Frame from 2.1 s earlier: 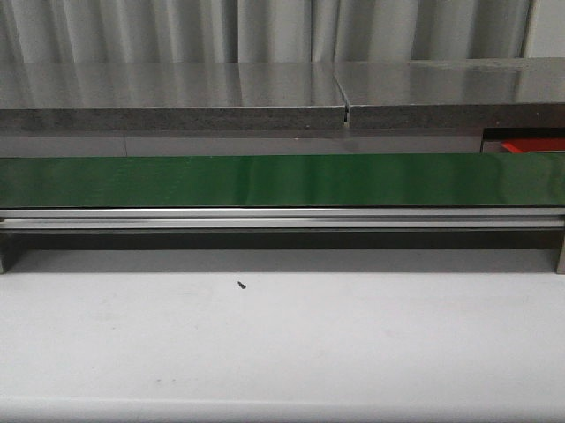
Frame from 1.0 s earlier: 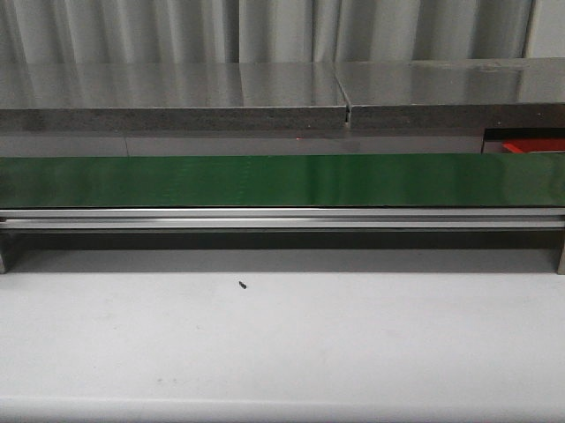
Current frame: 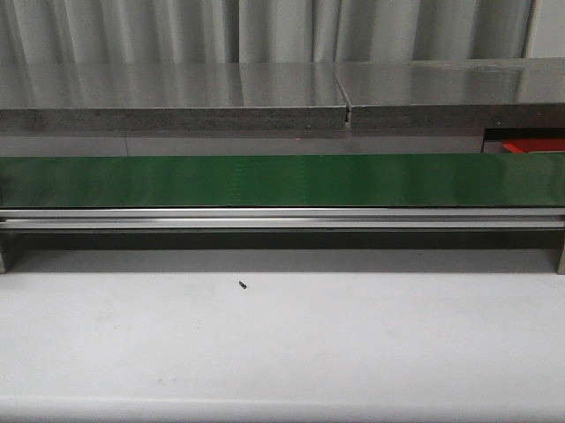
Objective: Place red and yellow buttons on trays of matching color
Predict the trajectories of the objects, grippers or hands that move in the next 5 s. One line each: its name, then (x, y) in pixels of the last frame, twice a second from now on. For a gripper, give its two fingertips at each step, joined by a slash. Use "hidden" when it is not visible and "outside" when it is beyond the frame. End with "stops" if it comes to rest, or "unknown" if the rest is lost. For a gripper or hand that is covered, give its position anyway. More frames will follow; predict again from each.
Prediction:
red push button: hidden (3, 153) (27, 152) (52, 151) (77, 150) (108, 150) (145, 150) (173, 150) (203, 150) (234, 149) (267, 149)

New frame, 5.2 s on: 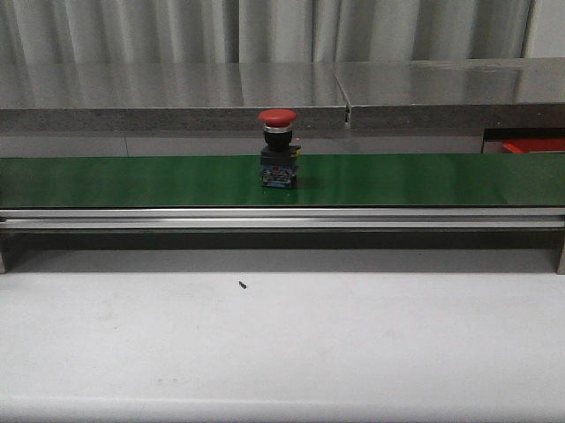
red push button: (279, 149) (311, 149) (340, 149) (370, 148) (405, 148) (439, 148) (471, 147) (499, 143) (520, 127) hidden hidden
yellow push button: hidden (3, 150) (23, 149) (49, 148) (82, 148) (113, 148) (143, 147) (171, 147) (202, 147) (230, 147) (260, 146)
robot's right gripper: outside outside outside outside outside outside (495, 117)/(548, 118) (469, 131)/(509, 130) (515, 90)/(542, 92) outside outside

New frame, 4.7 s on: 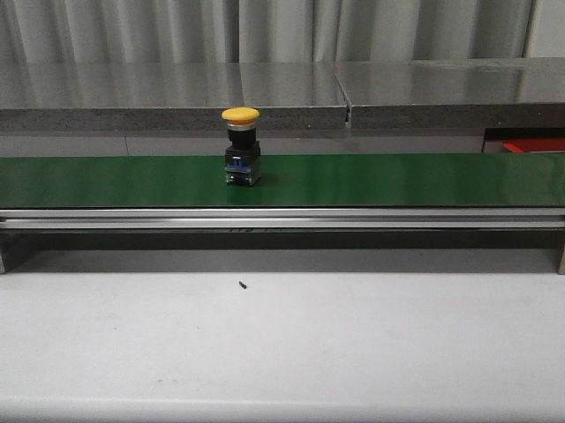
yellow push button: (242, 146) (274, 146) (304, 146) (331, 146) (358, 145) (386, 145) (419, 145) (453, 145) (484, 145) (509, 144) (516, 143)
robot's right gripper: outside outside outside outside outside outside outside (549, 64)/outside (511, 119)/(556, 122) (490, 126)/(529, 129) (513, 102)/(540, 105)

